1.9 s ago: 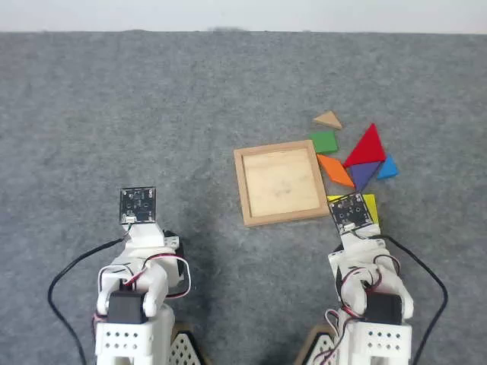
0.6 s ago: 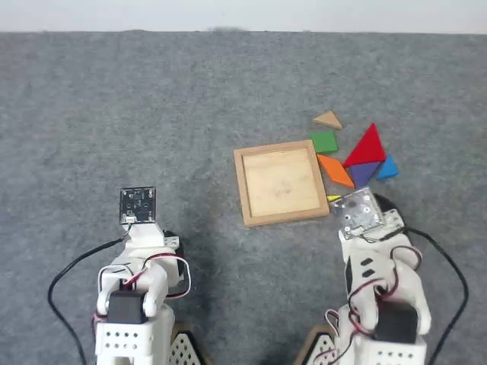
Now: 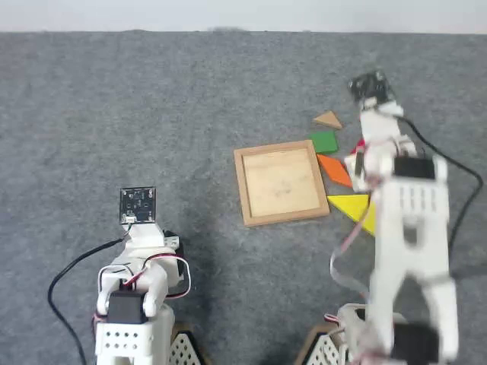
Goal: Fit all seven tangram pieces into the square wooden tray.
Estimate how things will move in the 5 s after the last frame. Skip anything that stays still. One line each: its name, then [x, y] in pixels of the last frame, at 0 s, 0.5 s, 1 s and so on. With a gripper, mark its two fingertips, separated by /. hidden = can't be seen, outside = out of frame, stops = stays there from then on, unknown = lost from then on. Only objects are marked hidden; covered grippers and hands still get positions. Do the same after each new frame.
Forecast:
red triangle: [368, 148] [368, 148] [368, 148] [368, 148] [371, 153] [376, 159] [379, 162] stops
yellow triangle: [359, 209] [359, 209] [359, 209] [359, 209] [360, 215] [362, 223] stops
purple triangle: hidden [364, 173] [364, 173] [364, 173] [367, 179] [372, 187] stops
small blue triangle: hidden hidden [388, 169] [388, 169] [390, 174] [393, 180] stops
right gripper: [366, 129]/[377, 125] [352, 134]/[373, 132] [359, 144]/[383, 144] [361, 143]/[385, 144] [362, 152]/[387, 153] [363, 163]/[388, 164] [366, 161]/[390, 162] [366, 159]/[390, 160] [367, 157]/[390, 158] [364, 142]/[388, 142] [361, 154]/[386, 153]

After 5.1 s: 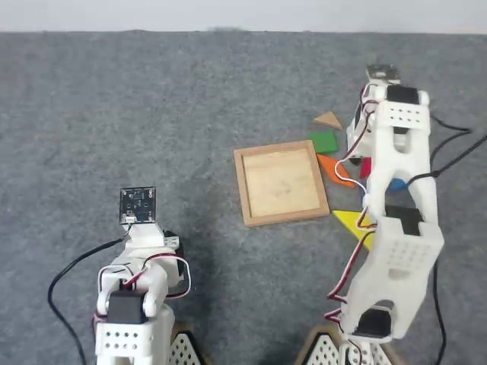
red triangle: [379, 163] [378, 163] [379, 162] [382, 161] [384, 159] [386, 158] [388, 155] [390, 153] [389, 152] [387, 152] [380, 158]
right gripper: [360, 157]/[386, 157] [363, 153]/[389, 154] [365, 153]/[391, 154] [369, 150]/[394, 152] [368, 148]/[395, 150] [369, 148]/[396, 150] [372, 148]/[398, 151] [375, 149]/[400, 152] [371, 151]/[396, 151] stops

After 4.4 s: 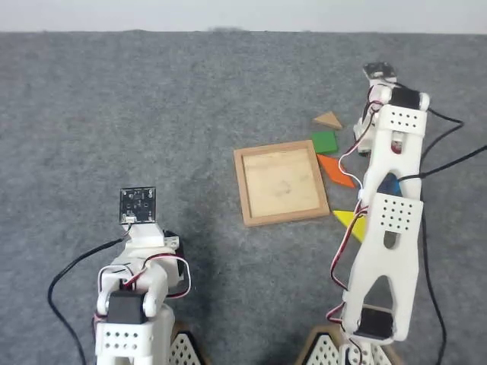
red triangle: [389, 151] [382, 157] [374, 162] [370, 165] [370, 165] [370, 165] [370, 165] [373, 156] [373, 156] [371, 160] [369, 164]
right gripper: [368, 153]/[393, 151] [369, 152]/[394, 151] [370, 151]/[396, 152] [373, 151]/[399, 154] [367, 161]/[392, 163] [360, 169]/[385, 170] [365, 165]/[390, 167] [366, 150]/[390, 152] [360, 148]/[385, 150] [361, 152]/[386, 154] [364, 157]/[389, 161]

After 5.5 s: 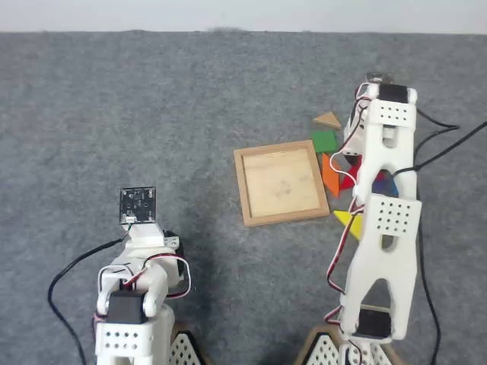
red triangle: [361, 171] [360, 172] [359, 172] [359, 172] [362, 168] [369, 163] [376, 159] [378, 156] [378, 151] [333, 150] [288, 166]
right gripper: [354, 162]/[379, 164] [356, 157]/[381, 160] [359, 159]/[384, 161] [356, 162]/[382, 165] [351, 163]/[376, 168] [354, 166]/[378, 171] [359, 163]/[382, 167] [364, 156]/[384, 158] [365, 148]/[385, 147] [322, 148]/[340, 143] [278, 166]/[295, 156]

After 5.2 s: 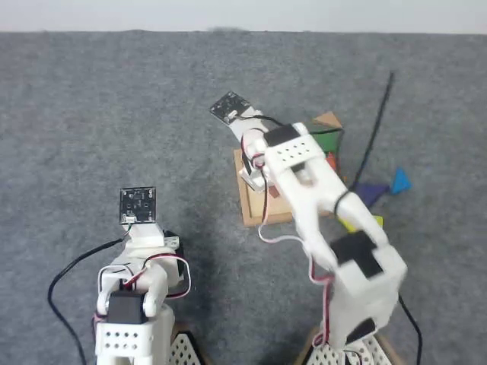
red triangle: [278, 176] [278, 175] [278, 174] [277, 171] [275, 164] stops
right gripper: [269, 176]/[285, 165] [275, 168]/[292, 158] [281, 159]/[299, 150] [284, 159]/[302, 152] [283, 172]/[298, 167] [290, 169]/[305, 164] [320, 195]/[336, 191] [347, 225]/[365, 217] [346, 232]/[368, 221] [349, 233]/[372, 220] [351, 223]/[375, 210]

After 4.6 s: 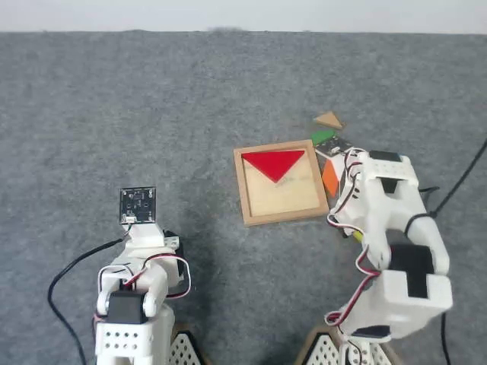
yellow triangle: [365, 228] [367, 228] [369, 227] [370, 227] [371, 228] [375, 230] [379, 232] [390, 238] [399, 243] stops
right gripper: [349, 233]/[373, 220] [352, 220]/[376, 208] [355, 208]/[379, 196] [354, 216]/[378, 205] [356, 225]/[379, 215] [362, 229]/[384, 219] [368, 230]/[389, 222] [380, 229]/[400, 228] [392, 234]/[410, 237] [395, 237]/[412, 240] [394, 238]/[412, 239]

